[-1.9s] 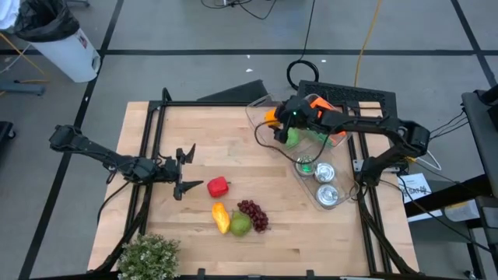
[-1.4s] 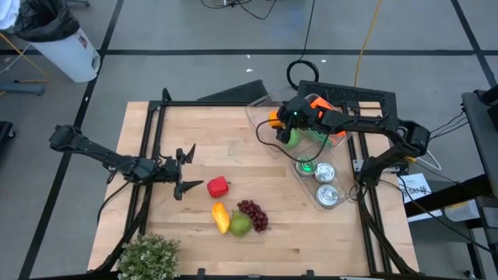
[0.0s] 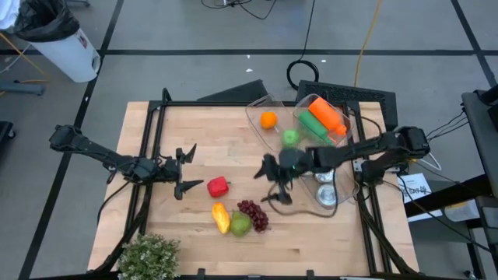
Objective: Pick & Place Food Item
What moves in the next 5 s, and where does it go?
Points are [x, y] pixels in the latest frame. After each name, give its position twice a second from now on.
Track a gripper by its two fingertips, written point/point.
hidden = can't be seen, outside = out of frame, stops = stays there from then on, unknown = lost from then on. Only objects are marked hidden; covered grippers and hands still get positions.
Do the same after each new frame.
purple grape bunch: [254, 215] [254, 213] [254, 212] [256, 205] [260, 193] [269, 159] [277, 124] [270, 133] stops
robot's right gripper: [260, 198]/[254, 178] [262, 231]/[256, 210] [261, 230]/[257, 211] [259, 216]/[258, 209] [259, 210]/[259, 209] [270, 156]/[271, 155] [280, 123]/[282, 119] [273, 142]/[279, 128] [259, 206]/[254, 188] [232, 197]/[228, 179] [220, 196]/[216, 178]

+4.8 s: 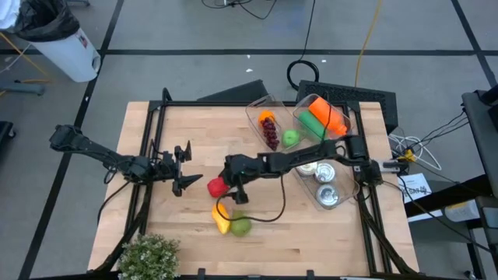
red bell pepper: [218, 187] [219, 184] [219, 185] [229, 166] [269, 113] [283, 120] stops
robot's right gripper: [223, 194]/[219, 177] [222, 191]/[219, 175] [223, 191]/[220, 179] [233, 171]/[232, 158] [268, 120]/[275, 110] [281, 120]/[291, 109] [278, 121]/[288, 109] [266, 142]/[270, 125] [275, 202]/[270, 181] [283, 247]/[273, 225] [261, 254]/[252, 234]

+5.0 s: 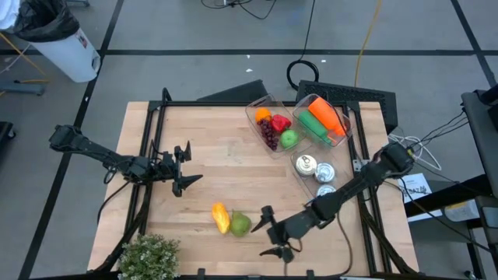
green pear: [240, 224] [240, 224] [240, 225] [238, 226] [242, 222] [265, 161] [275, 130] [274, 137] stops
robot's left gripper: [203, 160]/[203, 176] [203, 160]/[203, 176] [203, 160]/[203, 176] [203, 160]/[203, 176] [203, 160]/[203, 176] [203, 160]/[203, 176] [203, 160]/[203, 176] [203, 160]/[203, 176] [202, 159]/[203, 176] [212, 181]/[208, 201] [230, 231]/[220, 247]
robot's right gripper: [261, 254]/[252, 234] [246, 235]/[242, 217] [244, 237]/[239, 219] [242, 232]/[239, 219] [247, 228]/[244, 215] [263, 166]/[266, 153] [277, 130]/[283, 121] [271, 145]/[276, 129] [268, 189]/[267, 168] [273, 204]/[269, 183] [272, 199]/[269, 178]

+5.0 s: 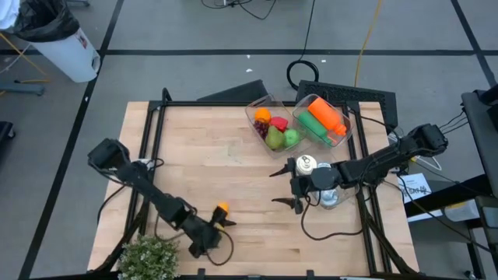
yellow mango: [220, 217] [226, 201] [234, 194] [242, 186] [249, 181] [251, 180] [253, 181] [256, 162] [262, 140] [269, 125] [275, 110]
robot's left gripper: [230, 231]/[220, 247] [236, 194]/[232, 208] [224, 180]/[227, 199] [211, 189]/[214, 205] [237, 174]/[238, 191] [238, 169]/[243, 187] [238, 170]/[243, 188] [238, 170]/[243, 188] [239, 170]/[244, 188] [239, 171]/[245, 188] [211, 157]/[216, 177]
robot's right gripper: [272, 199]/[269, 178] [272, 199]/[269, 178] [272, 199]/[270, 179] [271, 200]/[269, 179] [270, 199]/[268, 178] [255, 186]/[252, 168] [255, 187]/[250, 173] [256, 180]/[254, 170] [274, 125]/[278, 116] [275, 126]/[285, 111] [295, 134]/[303, 115]

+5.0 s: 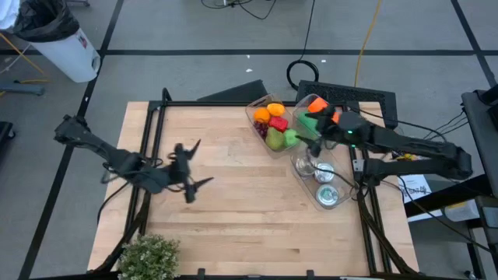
robot's left gripper: [211, 157]/[216, 177] [199, 159]/[200, 177] [196, 158]/[193, 175] stops
robot's right gripper: [295, 134]/[303, 115] [316, 151]/[318, 133] [319, 161]/[318, 143] [321, 171]/[316, 152] [317, 182]/[310, 163] stops

